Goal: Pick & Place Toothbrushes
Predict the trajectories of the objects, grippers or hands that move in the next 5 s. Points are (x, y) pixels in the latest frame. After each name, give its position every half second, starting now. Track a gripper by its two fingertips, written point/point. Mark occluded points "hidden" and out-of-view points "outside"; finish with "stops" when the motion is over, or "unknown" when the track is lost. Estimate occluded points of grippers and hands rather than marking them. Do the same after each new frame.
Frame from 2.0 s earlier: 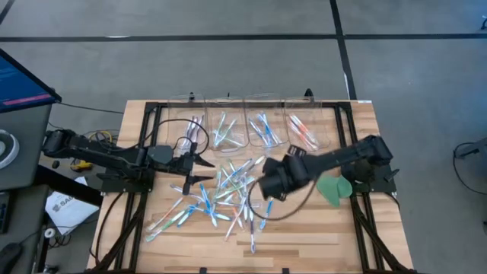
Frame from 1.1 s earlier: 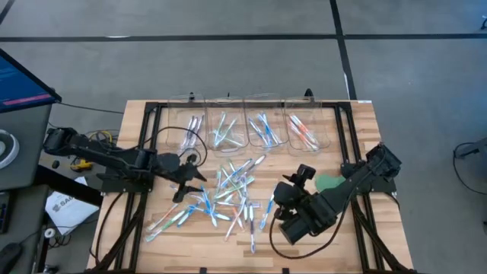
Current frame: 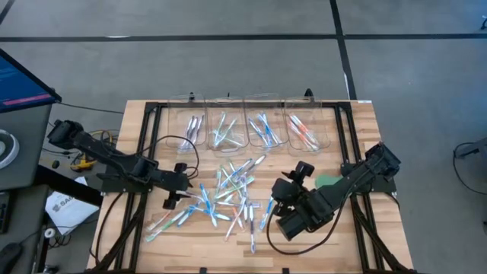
purple wrapped toothbrush: (191, 194) (191, 194) (191, 194) (192, 193) (199, 184) (199, 162) (193, 132) (189, 108) (190, 110) (188, 116) (187, 123)
green wrapped toothbrush: (235, 188) (235, 188) (235, 188) (235, 188) (239, 182) (242, 179) (245, 179) stops
blue wrapped toothbrush: (208, 205) (208, 205) (208, 205) (208, 204) (212, 205) (215, 209) (218, 214) (220, 218) stops
robot's left gripper: (192, 187)/(189, 196) (191, 188)/(188, 197) (190, 189)/(188, 197) (189, 194)/(189, 195) (192, 189)/(192, 190) (197, 170)/(197, 170) (185, 123)/(186, 123) (185, 114)/(186, 114) (186, 114)/(186, 114) (184, 121)/(185, 121) (186, 120)/(189, 123)
robot's right gripper: (277, 181)/(282, 172) (277, 181)/(282, 172) (277, 181)/(282, 172) (277, 180)/(282, 171) (277, 180)/(282, 171) (281, 175)/(285, 167) (279, 168)/(284, 160) (279, 168)/(283, 161) (272, 172)/(278, 165) (270, 170)/(276, 163) (270, 169)/(275, 162)

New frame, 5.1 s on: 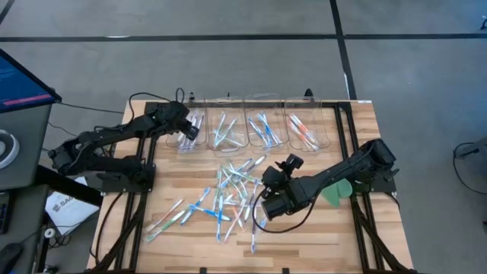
robot's left gripper: (186, 120)/(190, 123) (187, 120)/(191, 124) (199, 131)/(202, 136) (205, 155)/(206, 161) (205, 167)/(205, 173) stops
robot's right gripper: (270, 169)/(275, 162) (268, 172)/(273, 164) (257, 172)/(262, 165) (246, 178)/(248, 171) (240, 185)/(242, 174) (242, 179)/(245, 167) (243, 182)/(245, 171) (244, 176)/(244, 175) (247, 175)/(247, 173) stops

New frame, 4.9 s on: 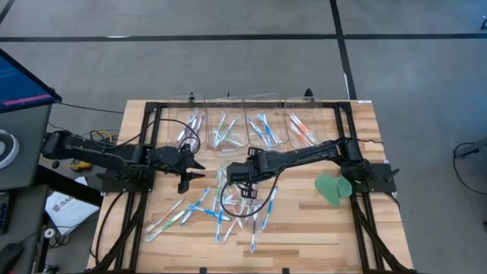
green wrapped toothbrush: (240, 174) (240, 174) (231, 140) (227, 121) (227, 126) stops
robot's left gripper: (205, 169)/(205, 175) (205, 169)/(205, 175) (205, 169)/(205, 175) (205, 169)/(205, 175) (204, 170)/(204, 176) (204, 170)/(204, 176) (204, 174)/(204, 180) (204, 177)/(202, 187) (201, 200)/(195, 210) (194, 202)/(190, 210) (189, 203)/(187, 209)
robot's right gripper: (247, 173)/(247, 172) (247, 165)/(247, 165) (233, 135)/(234, 134) (224, 123)/(225, 121) (224, 124)/(226, 121) (234, 135)/(236, 131) (252, 166)/(253, 162) (261, 212)/(261, 206) (258, 207)/(259, 202) stops

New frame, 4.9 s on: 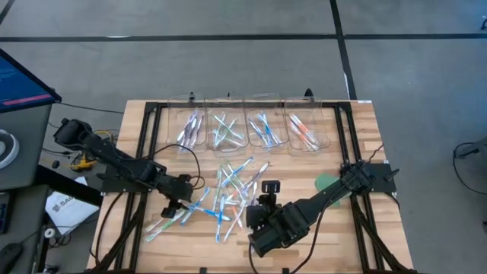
blue wrapped toothbrush: (209, 212) (209, 212) (210, 212) (212, 210) (214, 202) (215, 196) (215, 194) (215, 194) (216, 194) (218, 192) (221, 189)
blue wrapped toothbrush: (220, 218) (220, 218) (220, 218) (223, 219) (229, 225) stops
robot's left gripper: (189, 203)/(187, 209) (188, 206)/(187, 208) (189, 207)/(189, 207) (191, 201)/(191, 201) (193, 193)/(193, 193) (193, 190)/(193, 190) (193, 190)/(193, 190) (193, 190)/(193, 190) (194, 189)/(194, 189) (196, 186)/(196, 186) (198, 185)/(198, 185)
robot's right gripper: (257, 204)/(258, 199) (257, 204)/(258, 199) (258, 206)/(258, 200) (261, 209)/(261, 203) (281, 220)/(281, 213) (303, 213)/(305, 206) (298, 201)/(300, 195) (296, 193)/(298, 189) (298, 178)/(298, 177) (294, 168)/(295, 168) (296, 155)/(296, 155)

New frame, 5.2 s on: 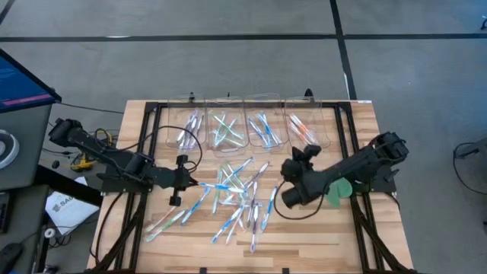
blue wrapped toothbrush: (221, 187) (223, 188) (225, 189) (237, 185) (248, 180) (255, 167) (258, 159) (259, 154) (258, 156) (256, 154) (257, 151)
robot's left gripper: (199, 183)/(199, 183) (201, 184)/(201, 184) (203, 184)/(203, 184) (209, 187)/(209, 187) (229, 174)/(229, 174) (236, 163)/(236, 163) (239, 155)/(239, 155) (239, 153)/(239, 153) (239, 150)/(239, 150) stops
robot's right gripper: (293, 148)/(293, 148) (283, 152)/(283, 152) (284, 174)/(284, 174) (291, 190)/(291, 190) (282, 178)/(282, 172) (271, 165)/(273, 152) (260, 156)/(262, 145) (253, 161)/(254, 150) (251, 162)/(252, 152) (251, 155)/(251, 152) (251, 153)/(251, 151)

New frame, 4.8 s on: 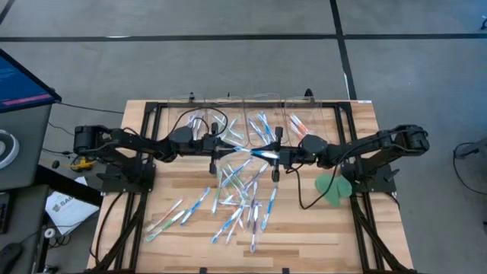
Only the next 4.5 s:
blue wrapped toothbrush: (256, 152) (257, 150) (268, 132) (268, 125) (266, 126) (264, 128) stops
robot's left gripper: (239, 149)/(238, 151) (239, 146)/(238, 155) (239, 144)/(238, 156) (239, 145)/(238, 157) (238, 146)/(237, 158) (238, 146)/(237, 158) (239, 152)/(238, 164) (239, 160)/(237, 172) (239, 171)/(235, 183) (238, 179)/(234, 191)
robot's right gripper: (251, 152)/(251, 150) (253, 150)/(253, 148) (266, 129)/(266, 127) (263, 120)/(264, 118) (259, 123)/(261, 117) (259, 123)/(265, 113) (265, 148)/(268, 136) (269, 172)/(269, 163) (260, 178)/(260, 170) (254, 178)/(253, 171)

